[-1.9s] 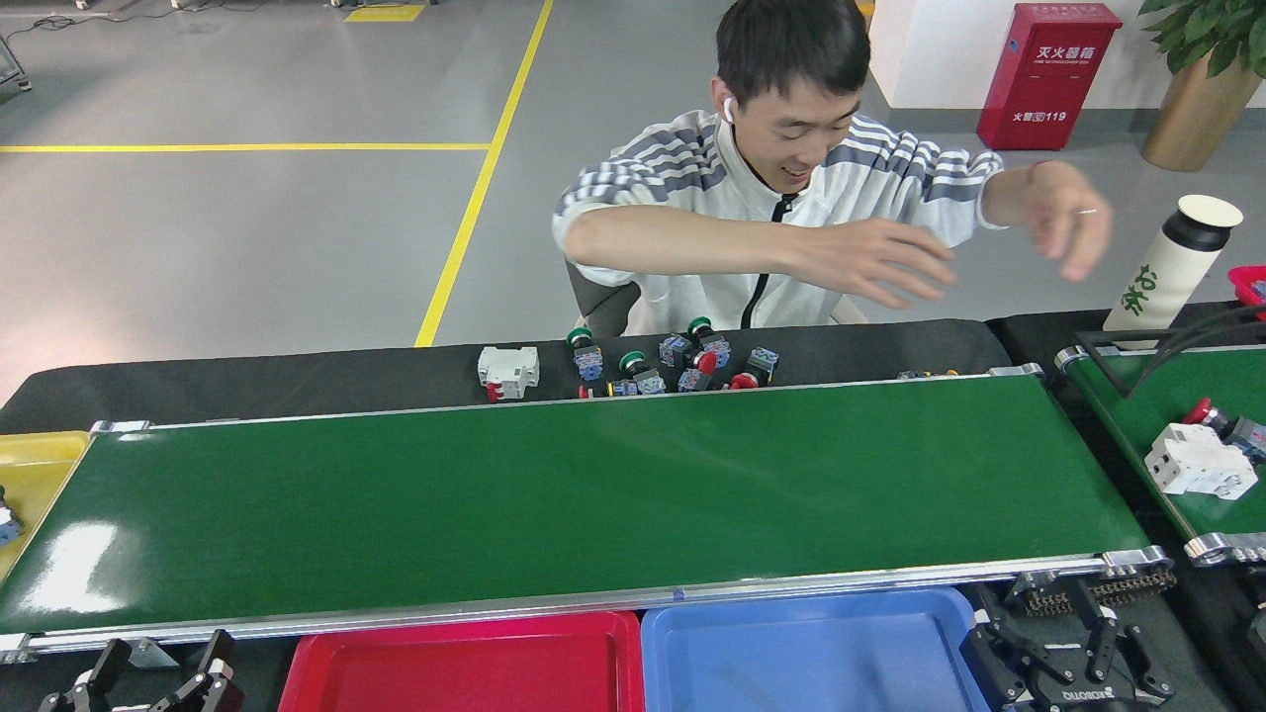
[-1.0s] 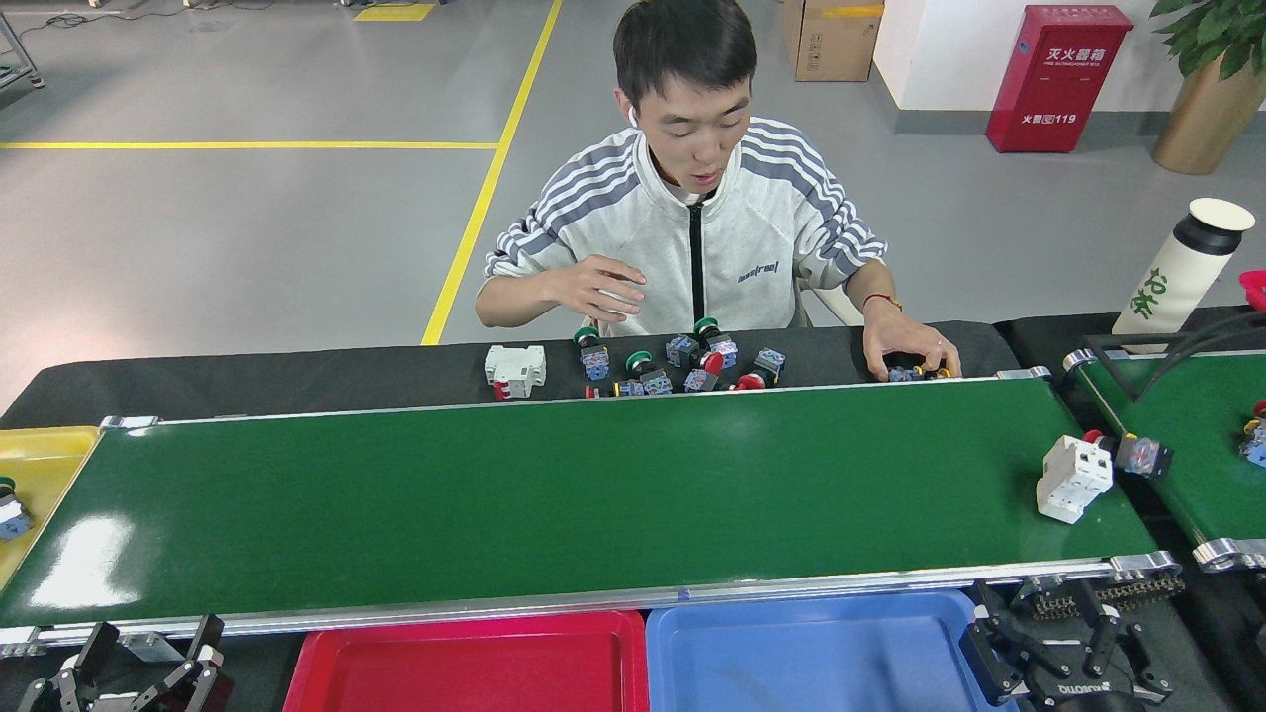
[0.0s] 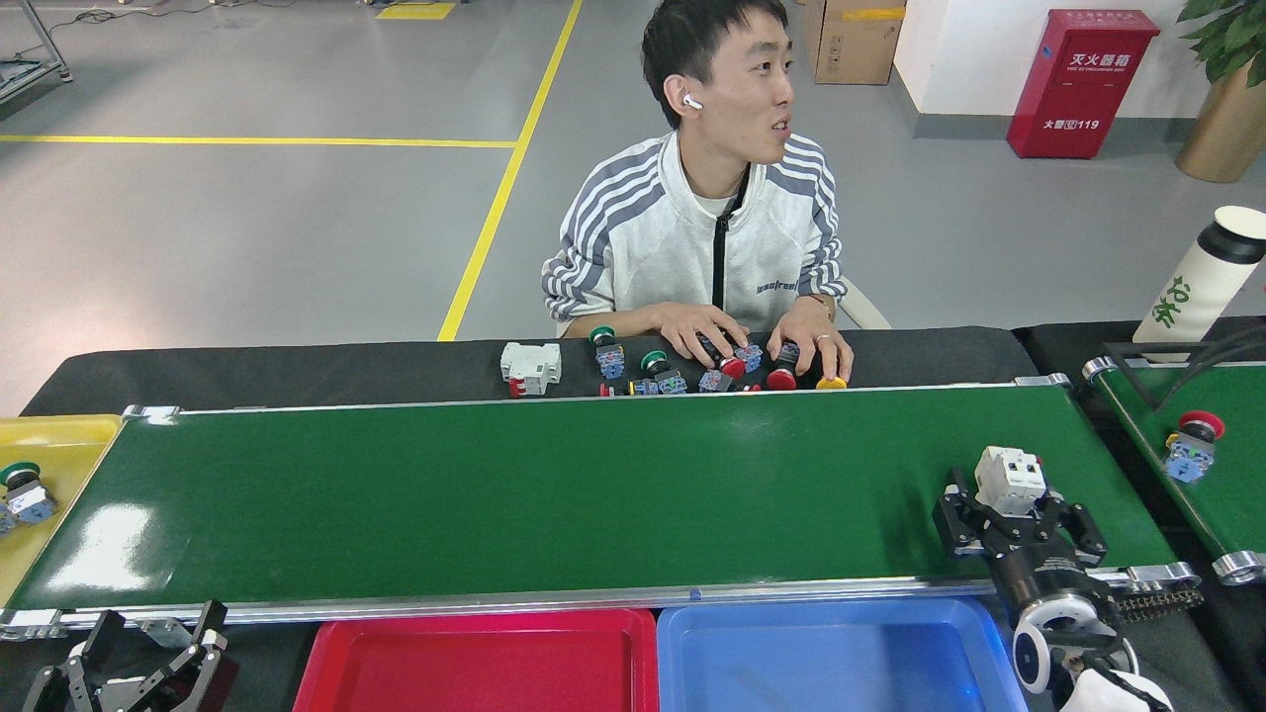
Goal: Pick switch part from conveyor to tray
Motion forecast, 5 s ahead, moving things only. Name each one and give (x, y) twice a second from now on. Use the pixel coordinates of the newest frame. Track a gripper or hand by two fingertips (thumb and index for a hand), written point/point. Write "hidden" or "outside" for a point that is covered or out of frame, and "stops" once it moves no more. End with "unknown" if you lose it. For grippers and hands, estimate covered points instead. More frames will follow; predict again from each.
white circuit breaker: (1011, 483) (946, 524) hidden hidden hidden hidden hidden hidden hidden hidden hidden
red push-button switch: (1033, 502) (994, 498) (948, 496) (906, 498) (870, 498) (809, 501) (638, 584) (486, 673) (442, 689) stops
red push-button switch: (1191, 447) (1106, 447) (1045, 448) (1006, 450) (973, 452) (934, 453) (895, 455) (856, 457) (803, 456) (755, 456) (715, 458)
red push-button switch: (720, 358) (720, 358) (744, 364) (780, 359) (815, 335) (920, 367) (1014, 481) (956, 510) (904, 508) (855, 507) (814, 506)
green push-button switch: (744, 352) (744, 352) (768, 356) (803, 358) (832, 344) (926, 368) (1041, 458) (1003, 479) (948, 475) (900, 474) (861, 475)
red push-button switch: (783, 368) (785, 368) (803, 368) (829, 366) (851, 350) (952, 378) (1085, 461) (1047, 476) (991, 472) (942, 470) (903, 472)
yellow push-button switch: (827, 370) (815, 368) (827, 368) (851, 367) (871, 356) (970, 382) (1110, 457) (1076, 469) (1020, 465) (971, 464) (932, 465)
white circuit breaker: (530, 368) (530, 368) (528, 368) (526, 368) (528, 368) (529, 368) (532, 367) (532, 367) (519, 370) (566, 360) (793, 344)
green push-button switch: (607, 352) (607, 352) (605, 352) (603, 352) (605, 352) (606, 352) (609, 352) (609, 352) (585, 363) (611, 342) (827, 299)
green push-button switch: (663, 372) (663, 372) (660, 372) (659, 372) (661, 372) (661, 372) (664, 372) (665, 372) (653, 373) (715, 346) (975, 333)
red push-button switch: (724, 382) (724, 382) (723, 383) (722, 384) (724, 384) (724, 384) (727, 384) (728, 384) (701, 377) (743, 346) (988, 328)
hand on the left: (720, 328)/(748, 344) (720, 327)/(746, 346) (754, 325)/(775, 338) (772, 320)/(796, 330) (764, 318)/(791, 327) (760, 320)/(783, 327) (764, 320)/(789, 328) (672, 300)/(704, 300) (587, 332)/(583, 342) (605, 342)/(586, 371) (822, 312)/(823, 352)
hand on the right: (772, 356)/(799, 374) (773, 356)/(795, 374) (786, 342)/(796, 375) (786, 335)/(809, 377) (798, 318)/(830, 365) (893, 353)/(941, 401) (996, 400)/(1076, 456) (806, 356)/(848, 394) (654, 359)/(676, 380) (696, 344)/(720, 367) (943, 334)/(983, 355)
robot's left gripper: (126, 618)/(222, 610) (124, 619)/(220, 611) (128, 629)/(223, 620) (136, 628)/(230, 620) (137, 628)/(231, 621) (143, 627)/(236, 620) stops
robot's right gripper: (1007, 471)/(975, 470) (949, 485)/(948, 485) (899, 608)/(838, 661) (1003, 578)/(923, 573) (918, 518)/(841, 520) (847, 503)/(844, 503) (673, 548)/(615, 617) (655, 543)/(590, 608) (933, 590)/(843, 583) (896, 520)/(812, 512) (815, 498)/(807, 497)

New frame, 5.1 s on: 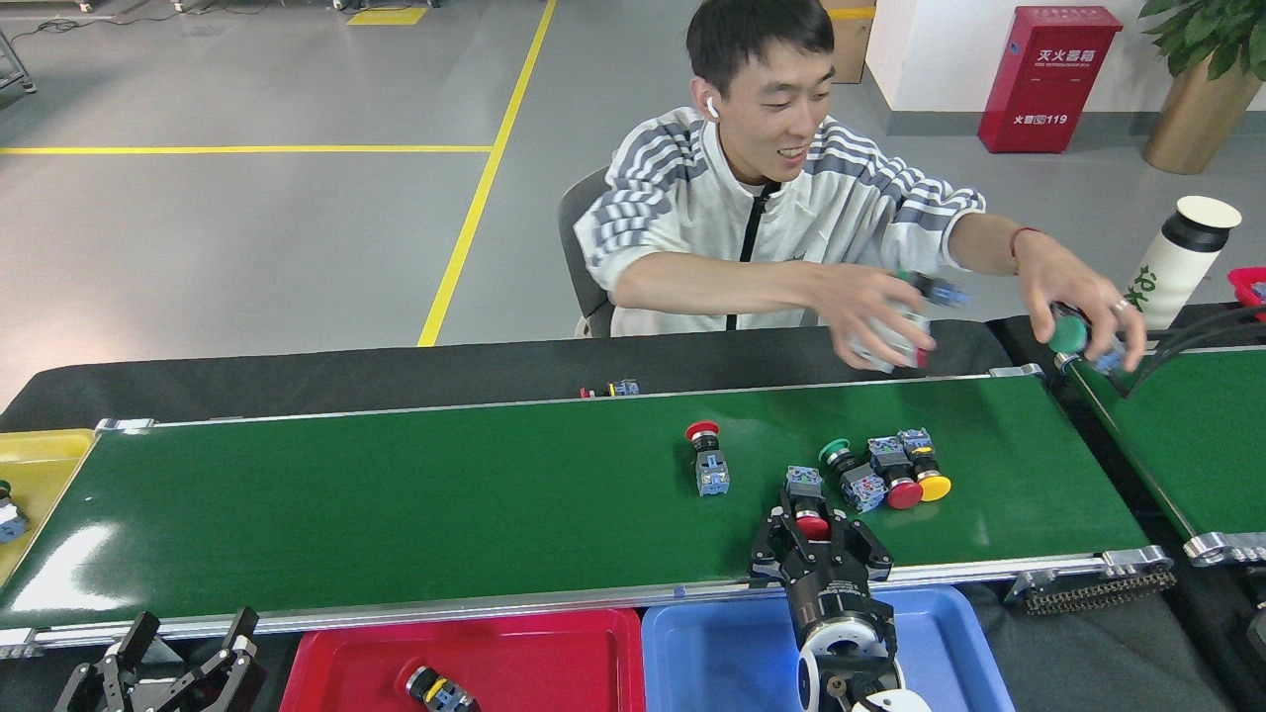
red push-button switch: (437, 690) (441, 686) (435, 688) (432, 692) (425, 694) (423, 692) (423, 692) (422, 695) (418, 699) (412, 705) (411, 709)
red push-button switch: (706, 459) (674, 461) (635, 463) (591, 466) (539, 469) (493, 471) (459, 480) (438, 606) (424, 660) (409, 680) (414, 681)
red push-button switch: (805, 504) (593, 560) (512, 698) (514, 696) (508, 696) (506, 694) (506, 694) (505, 697) (485, 710) hidden hidden
green push-button switch: (853, 475) (818, 479) (777, 483) (733, 483) (681, 482) (631, 477) (591, 477) (550, 480) (509, 484) (470, 488) (438, 489)
red push-button switch: (894, 473) (861, 477) (821, 481) (777, 479) (725, 479) (679, 481) (651, 495) (577, 635) (531, 690) (516, 699) (519, 700)
yellow push-button switch: (924, 465) (891, 469) (850, 473) (806, 473) (755, 473) (709, 473) (679, 486) (606, 614) (585, 646) stops
white circuit breaker: (890, 340) (994, 467) (957, 471) (913, 469) (861, 467) (813, 469) (776, 471) (738, 475) (697, 480) (660, 482) (630, 486)
green push-button switch: (926, 289) (1049, 433) (1005, 447) (961, 444) (909, 441) (863, 441) (826, 445) (790, 448) (751, 453) (714, 457) (685, 460)
green push-button switch: (1084, 340) (1258, 389) (1235, 457) (1180, 453) (1101, 462) (1057, 471) (1020, 475) (984, 479) (945, 484) (907, 486) (878, 492)
red push-button switch: (1094, 332) (1257, 377) (1204, 411) (1157, 410) (1066, 424) (1029, 435) (994, 437) (960, 442) (921, 446) (886, 447) (857, 450)
red push-button switch: (609, 392) (615, 392) (630, 384) (833, 284) (1234, 413) (1224, 427) (1180, 433) (1117, 453) (1064, 486) (1030, 490) (1003, 497)
hand on the left: (924, 303)/(932, 346) (1024, 360)/(1051, 422) (662, 339)/(644, 370) (834, 276)/(848, 292) (1193, 348)/(1223, 363) (844, 272)/(862, 270) (803, 285)/(819, 291) (803, 285)/(820, 291) (803, 285)/(820, 291) (801, 285)/(817, 291) (810, 285)/(827, 292)
hand on the right: (1042, 338)/(1090, 358) (1206, 355)/(1227, 415) (1036, 333)/(1092, 343) (758, 312)/(754, 327) (713, 311)/(697, 329) (725, 296)/(710, 304) (748, 316)/(736, 330) (751, 316)/(739, 330) stops
robot's left gripper: (157, 621)/(249, 616) (157, 617)/(250, 614) (157, 629)/(250, 625) (356, 560)/(432, 591) (440, 492)/(514, 508) (468, 474)/(537, 487) (467, 475)/(469, 476) (434, 593)/(437, 595) (406, 631)/(468, 690) (341, 633)/(414, 669) (236, 645)/(325, 637)
robot's right gripper: (808, 497)/(806, 497) (616, 543)/(546, 597) (672, 543)/(590, 587) (860, 537)/(771, 537) (801, 488)/(720, 496) (743, 477)/(674, 490) (673, 479)/(672, 479) (630, 579)/(564, 645) (613, 597)/(549, 669) (838, 587)/(749, 592) (862, 538)/(776, 537)

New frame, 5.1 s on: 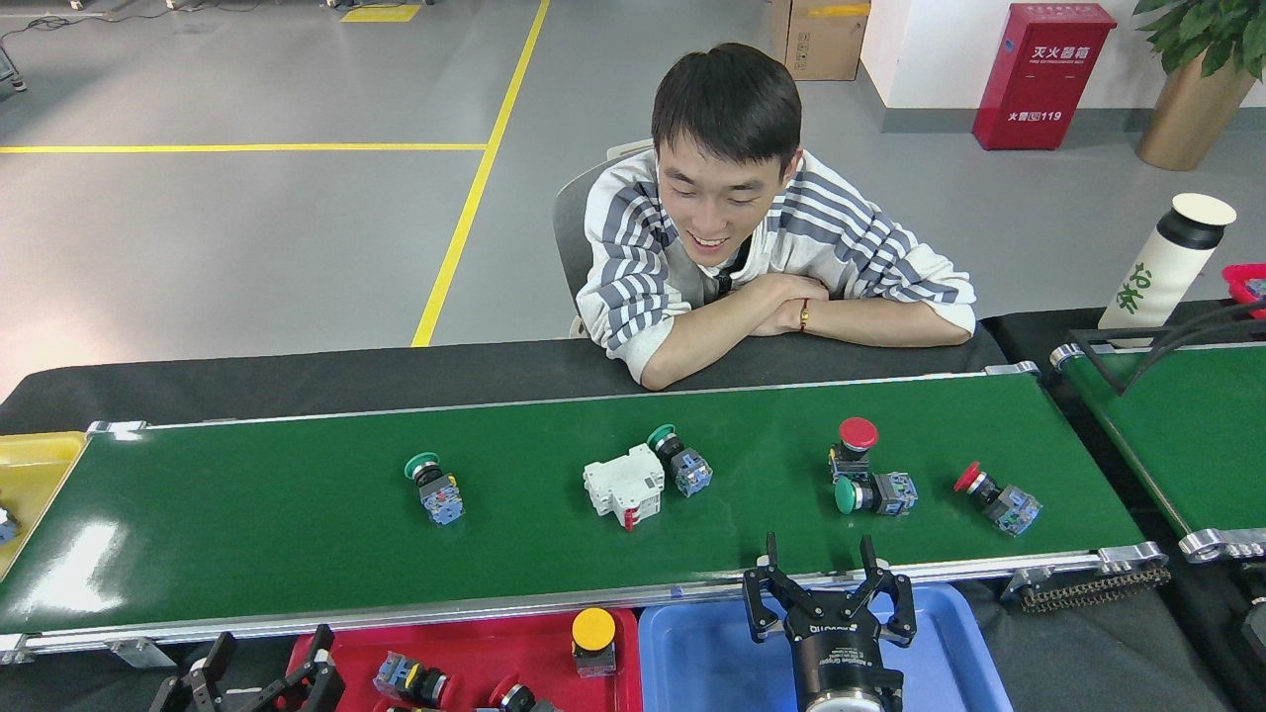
green push-button switch: (433, 489) (387, 492) (363, 487) (350, 565) (419, 690) hidden hidden hidden hidden hidden hidden
white circuit breaker: (625, 487) (577, 487) (537, 488) (503, 490) (456, 495) (409, 501) (368, 504) (324, 508) (315, 495) (289, 507) (272, 552)
green push-button switch: (680, 461) (632, 461) (595, 463) (560, 465) (516, 470) (469, 475) (428, 479) (385, 482) (372, 477) (353, 480) (313, 484)
green push-button switch: (874, 492) (826, 494) (810, 489) (787, 479) (639, 528) (538, 641) (546, 635) stops
red push-button switch: (853, 451) (804, 453) (765, 445) (718, 423) (678, 428) (635, 429) (598, 433) (557, 435) (522, 437) (485, 440) (449, 442)
red push-button switch: (999, 498) (948, 500) (909, 500) (882, 504) (834, 507) (787, 508) (746, 512) (702, 514) (662, 518) (614, 542) (580, 574)
robot's left gripper: (241, 637)/(331, 632) (342, 521)/(421, 522) (380, 477)/(385, 477) (366, 550)/(370, 551) (375, 652)/(439, 707) (213, 617)/(298, 616) (193, 600)/(283, 600) (284, 529)/(365, 529) (319, 500)/(324, 500) (269, 503)/(273, 503) (281, 579)/(286, 580)
robot's right gripper: (865, 541)/(779, 539) (856, 512)/(773, 508) (844, 475)/(780, 470) (801, 451)/(791, 450) (637, 495)/(561, 538) (547, 557)/(472, 627) (774, 599)/(684, 608) (772, 539)/(685, 551) (678, 503)/(619, 520) (623, 490)/(621, 491) (562, 605)/(496, 685)

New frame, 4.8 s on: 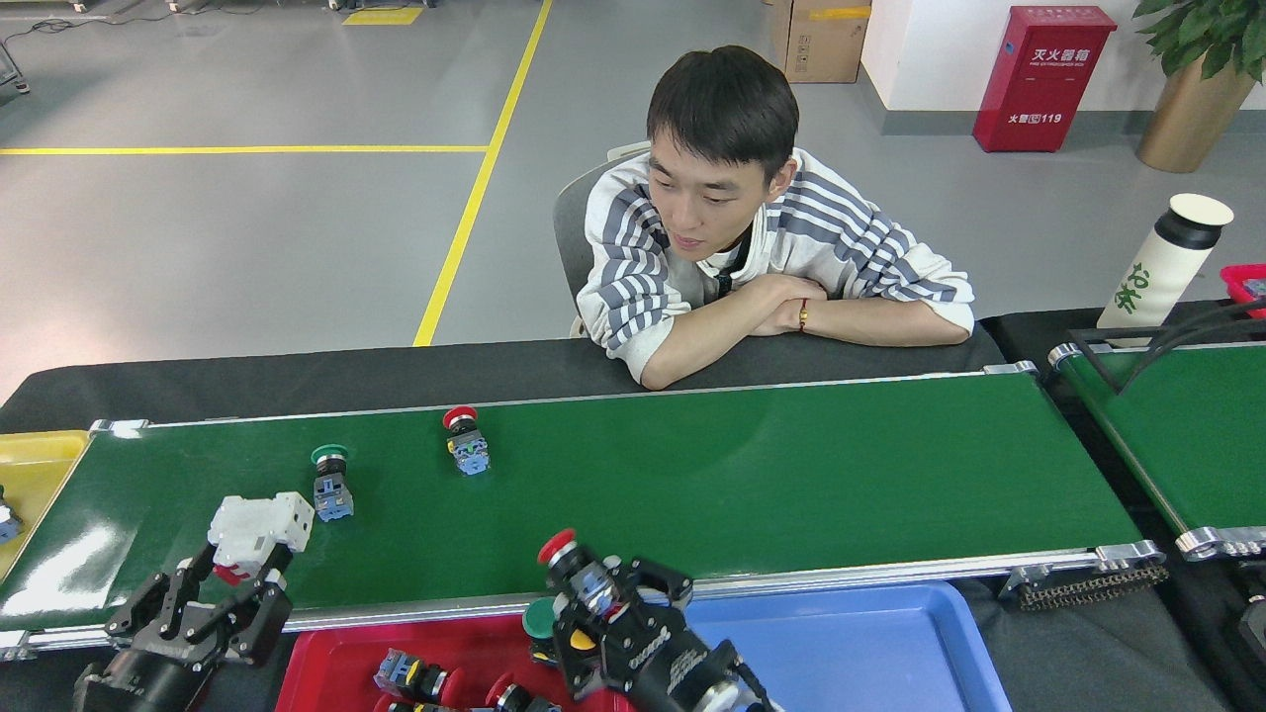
red push-button switch: (413, 676) (413, 676) (410, 680) (400, 689) (398, 689) (403, 687) (404, 686) (384, 694) (380, 696) (383, 694) (399, 688)
red push-button switch: (520, 698) (522, 701) (517, 704) (505, 706) (502, 706) (508, 705) (509, 704) (490, 708) (487, 708) (490, 708) (504, 706)
yellow push-button switch: (586, 641) (586, 642) (584, 644) (574, 648) (573, 647) (578, 647) (578, 645) (560, 649) (556, 649) (559, 648) (573, 645)
white circuit breaker: (259, 534) (290, 576) (437, 625) (715, 684) (734, 651) (739, 645) (748, 653) (730, 651) (726, 651) (729, 651) (743, 653)
green push-button switch: (330, 483) (290, 486) (244, 493) (181, 508) (137, 513) (102, 513) (57, 515) hidden hidden hidden hidden
green push-button switch: (546, 631) (546, 633) (543, 634) (532, 640) (530, 639) (535, 639) (535, 639) (516, 643) (512, 643) (515, 643) (530, 638)
red push-button switch: (465, 441) (427, 444) (384, 450) (327, 461) (285, 464) (252, 465) (210, 469) (134, 490) (136, 483) (172, 455) (357, 518)
hand on the left: (811, 285)/(827, 293) (811, 285)/(827, 293) (808, 285)/(824, 293) (791, 281)/(807, 289) (787, 281)/(803, 289) (793, 282)/(810, 290) (794, 283)/(810, 291) (765, 279)/(781, 287) (760, 279)/(776, 287) (765, 279)/(781, 287) (783, 281)/(799, 289)
hand on the right: (760, 318)/(748, 332) (760, 318)/(748, 332) (756, 318)/(745, 332) (739, 317)/(727, 331) (736, 316)/(724, 330) (744, 316)/(732, 330) (745, 318)/(733, 332) (718, 314)/(706, 328) (712, 314)/(700, 328) (717, 315)/(705, 328) (733, 317)/(722, 330)
robot's left gripper: (257, 543)/(262, 543) (293, 592)/(298, 593) (423, 647)/(428, 651) (729, 703)/outside (684, 636)/outside (254, 608)/(341, 629) (156, 569)/(250, 557) (111, 512)/(191, 494) (129, 469)/(132, 468) (181, 435)/(182, 435) (402, 526)/(404, 529)
robot's right gripper: (617, 545)/(543, 600) (641, 521)/(565, 576) (1061, 540)/(965, 529) (1070, 530)/(976, 525) (1046, 528)/(955, 528) (991, 530)/(906, 542) (986, 526)/(901, 539) (971, 531)/(888, 549) stops

